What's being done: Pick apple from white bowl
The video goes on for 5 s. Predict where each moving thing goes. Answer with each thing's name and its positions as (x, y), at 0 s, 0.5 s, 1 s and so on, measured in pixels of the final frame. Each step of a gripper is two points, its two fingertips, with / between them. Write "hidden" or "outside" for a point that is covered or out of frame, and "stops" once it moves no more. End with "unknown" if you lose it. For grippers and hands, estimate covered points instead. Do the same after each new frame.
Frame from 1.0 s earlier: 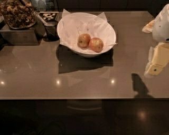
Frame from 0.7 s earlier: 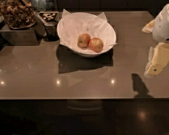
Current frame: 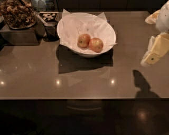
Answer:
robot gripper: (144, 64)/(146, 21) (140, 50)/(147, 11) (134, 44)/(141, 10) (127, 42)/(132, 13) (119, 41)/(123, 17) (108, 41)/(110, 18) (102, 44)/(103, 22) (99, 42)/(100, 20) (98, 41)/(98, 20) (100, 44)/(100, 25) (98, 48)/(98, 30)

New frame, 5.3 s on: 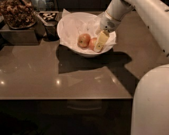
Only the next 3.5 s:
red-yellow apple: (96, 45) (96, 45) (96, 45) (96, 45) (96, 45) (97, 44) (97, 44) (96, 37)
robot gripper: (96, 50)/(97, 33) (96, 51)/(96, 34) (96, 51)/(96, 35) (95, 52)/(96, 37) (95, 52)/(96, 39) (96, 52)/(97, 39) (97, 51)/(98, 39) (96, 46)/(97, 31)

